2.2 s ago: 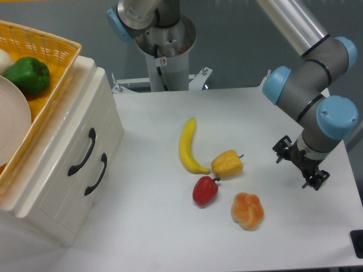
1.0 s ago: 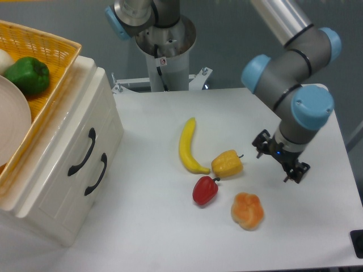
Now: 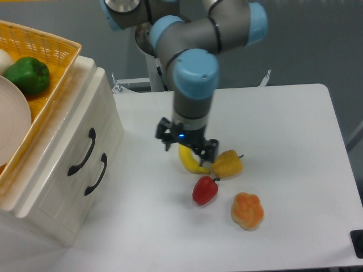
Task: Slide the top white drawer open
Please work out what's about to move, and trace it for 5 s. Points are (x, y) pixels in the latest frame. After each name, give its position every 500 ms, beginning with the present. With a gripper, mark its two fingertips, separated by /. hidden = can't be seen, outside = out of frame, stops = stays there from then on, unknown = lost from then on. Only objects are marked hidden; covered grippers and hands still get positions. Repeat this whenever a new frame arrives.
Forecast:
white drawer with black handle: (41, 143) (41, 143) (41, 143) (41, 143) (40, 143) (39, 143) (39, 143) (42, 144) (47, 145) (51, 146) (62, 149)
gripper: (200, 163)/(169, 149) (154, 162)/(123, 150) (139, 161)/(107, 148) (127, 162)/(94, 148) (121, 161)/(88, 148) (117, 161)/(84, 148) (117, 163)/(85, 149) (123, 165)/(91, 152) (127, 167)/(95, 154) (134, 168)/(101, 155) (147, 169)/(114, 158)

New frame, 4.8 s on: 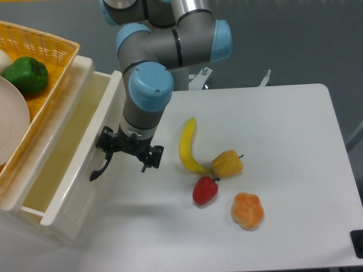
white drawer with black handle: (57, 148) (69, 151) (78, 153) (87, 155) (94, 157) (97, 157) (99, 158) stops
gripper: (142, 168)/(108, 157) (155, 170)/(122, 159) (168, 171)/(134, 161) (180, 172)/(147, 162) (188, 175)/(155, 166) (190, 177)/(157, 167) (189, 177)/(156, 168) (191, 180)/(159, 170) (190, 181)/(158, 171) (202, 179)/(170, 170) (248, 183)/(217, 178)

